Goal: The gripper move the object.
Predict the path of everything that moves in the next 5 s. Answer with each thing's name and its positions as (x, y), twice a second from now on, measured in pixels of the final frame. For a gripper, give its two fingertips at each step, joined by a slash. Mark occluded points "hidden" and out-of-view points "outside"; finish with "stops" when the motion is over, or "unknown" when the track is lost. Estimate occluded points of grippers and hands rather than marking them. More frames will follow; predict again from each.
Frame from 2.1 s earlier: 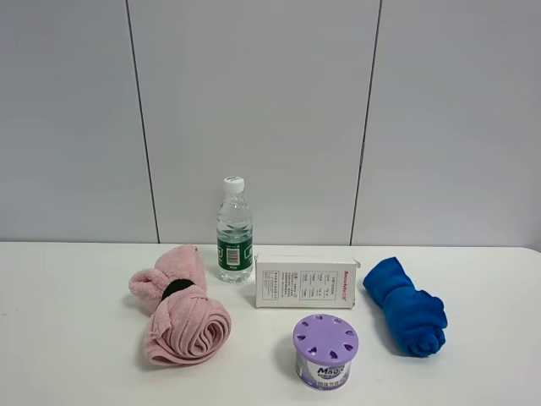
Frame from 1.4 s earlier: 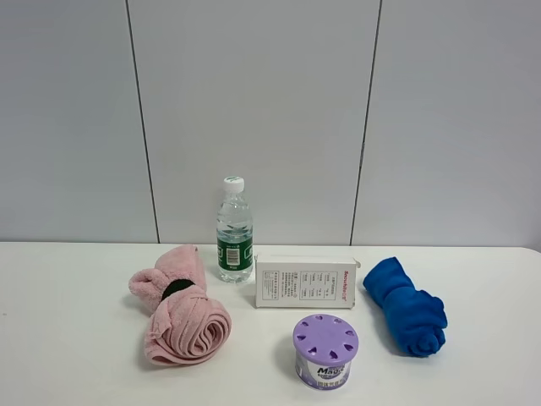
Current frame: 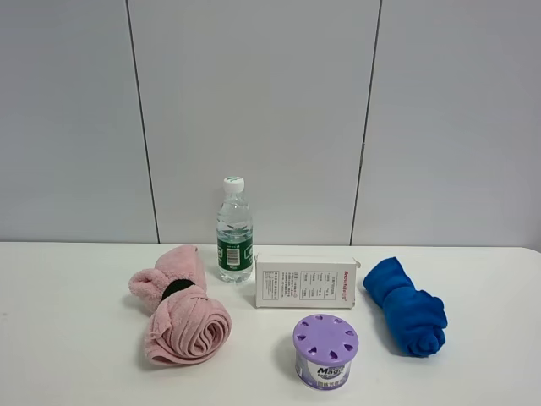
black robot gripper: outside outside (101, 96)/(63, 109) (144, 121)/(117, 129) (186, 146)/(171, 148) (211, 178)/(205, 176) (179, 206)/(136, 205) (199, 198)/(137, 191) (239, 204)/(186, 190) (244, 215)/(203, 202) (235, 222)/(206, 211)

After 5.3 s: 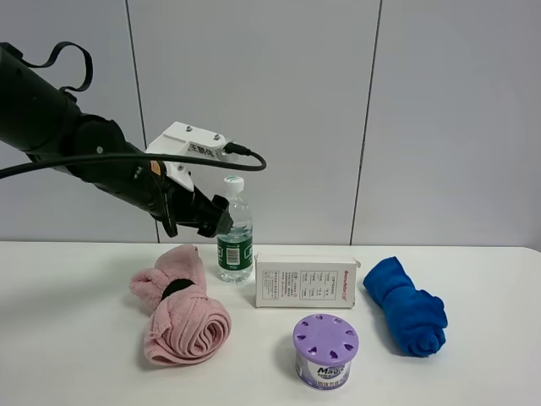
clear water bottle with green label: (235, 231) (235, 231) (235, 231) (235, 231) (235, 231) (235, 231) (235, 231) (235, 231) (230, 227) (202, 151) (162, 57)
black robot gripper: (230, 226)/(208, 217) (245, 201)/(221, 199) (247, 223)/(225, 215) (248, 221)/(230, 211) (257, 220)/(238, 211) (264, 223)/(244, 214) (269, 230)/(249, 218) (268, 234)/(253, 224) (259, 228)/(247, 220) (237, 147)/(226, 150) (209, 47)/(198, 65)

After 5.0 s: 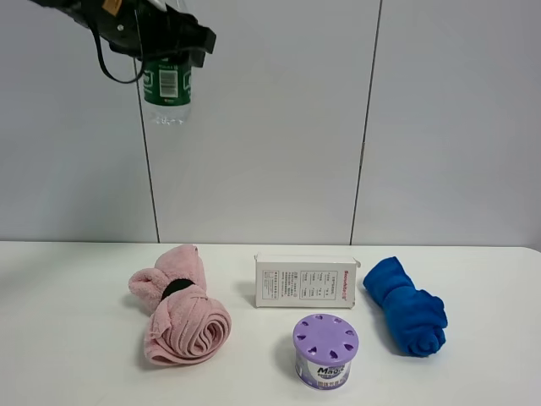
clear water bottle with green label: (167, 52) (107, 124) (47, 197) (63, 245) (79, 257) (84, 276) (86, 281) stops
black robot gripper: (214, 41)/(203, 60) (152, 115)/(137, 123) (91, 189)/(72, 186) (103, 240)/(85, 231) (117, 251)/(98, 241) (121, 266)/(103, 255) (126, 265)/(103, 252) (130, 257)/(102, 244) (107, 197)/(83, 194) (28, 104)/(6, 107) outside

